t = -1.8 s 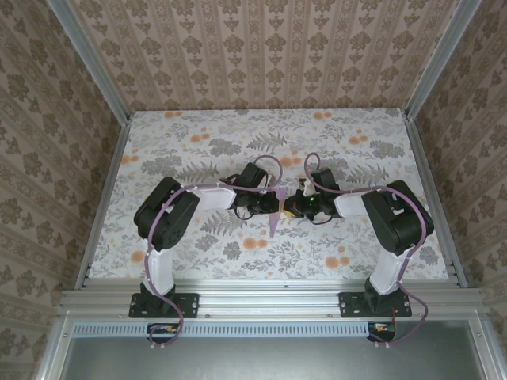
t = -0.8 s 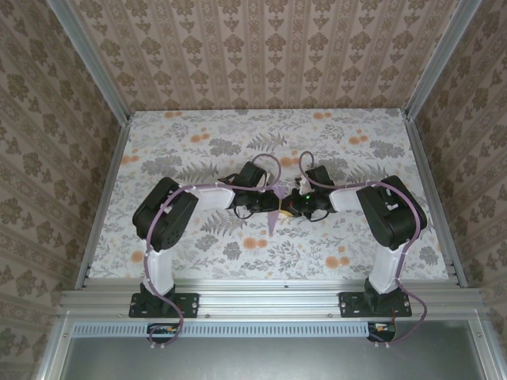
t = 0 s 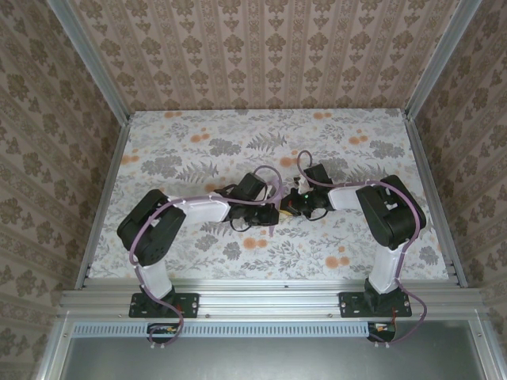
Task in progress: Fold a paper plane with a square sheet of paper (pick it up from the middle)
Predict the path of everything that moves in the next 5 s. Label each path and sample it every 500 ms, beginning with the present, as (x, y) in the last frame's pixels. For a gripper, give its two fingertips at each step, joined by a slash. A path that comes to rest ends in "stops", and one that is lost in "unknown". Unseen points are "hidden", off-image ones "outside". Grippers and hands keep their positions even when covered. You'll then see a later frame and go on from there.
robot's left gripper: (275, 221)/(277, 221) (274, 225)/(276, 225) (273, 228)/(277, 228) (271, 228)/(274, 228) (272, 229)/(275, 229) (273, 229)/(276, 229) (273, 230)/(275, 230) (273, 230)/(274, 230) (273, 230)/(274, 230) (273, 233)/(274, 233) (271, 244)/(273, 245)

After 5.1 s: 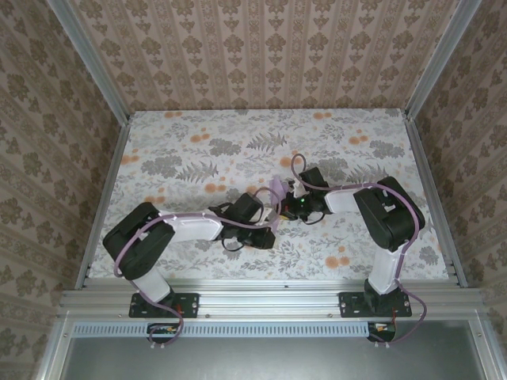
robot's left gripper: (271, 244)/(273, 244) (269, 209)/(271, 209) (274, 203)/(275, 203) (274, 202)/(276, 202) (272, 199)/(274, 199) (272, 193)/(274, 193) (272, 186)/(275, 186) (272, 177)/(275, 177) (267, 174)/(271, 173) (265, 184)/(271, 184) (263, 212)/(272, 212)
robot's right gripper: (276, 214)/(276, 214) (276, 214)/(276, 214) (275, 214)/(276, 214) (275, 214)/(276, 214) (275, 215)/(275, 215) (274, 215)/(275, 215) (274, 215)/(274, 216) (275, 218)/(275, 219) (274, 223)/(275, 223) (278, 211)/(280, 212) (285, 210)/(290, 213)

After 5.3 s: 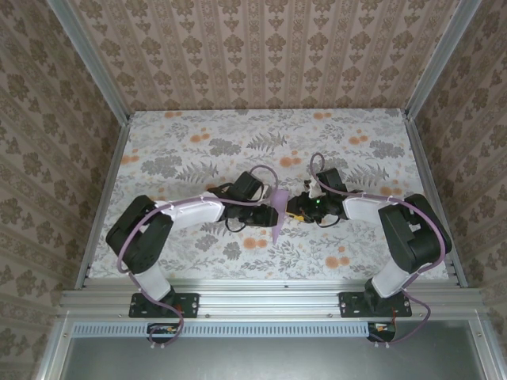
robot's left gripper: (265, 221)/(275, 222) (266, 226)/(272, 226) (266, 226)/(270, 226) (266, 226)/(269, 226) (266, 226)/(268, 226) (266, 225)/(268, 225) (267, 224)/(269, 223) (262, 223)/(268, 221) (244, 211)/(253, 208) (239, 217)/(248, 213) (239, 218)/(248, 215)
robot's right gripper: (285, 211)/(290, 215) (284, 211)/(290, 215) (276, 218)/(283, 222) (273, 219)/(280, 223) (268, 216)/(274, 221) (269, 219)/(273, 222) (270, 223)/(273, 225) (276, 222)/(277, 222) (290, 225)/(290, 225) (287, 229)/(291, 228) (286, 228)/(288, 227)

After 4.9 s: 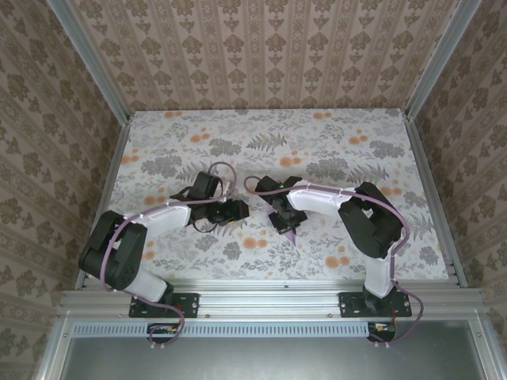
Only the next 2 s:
robot's left gripper: (239, 218)/(248, 214) (239, 220)/(248, 216) (238, 214)/(249, 212) (227, 196)/(249, 200) (166, 180)/(194, 181)
robot's right gripper: (286, 229)/(289, 227) (286, 227)/(287, 226) (279, 224)/(285, 221) (276, 209)/(287, 206) (312, 183)/(329, 182)

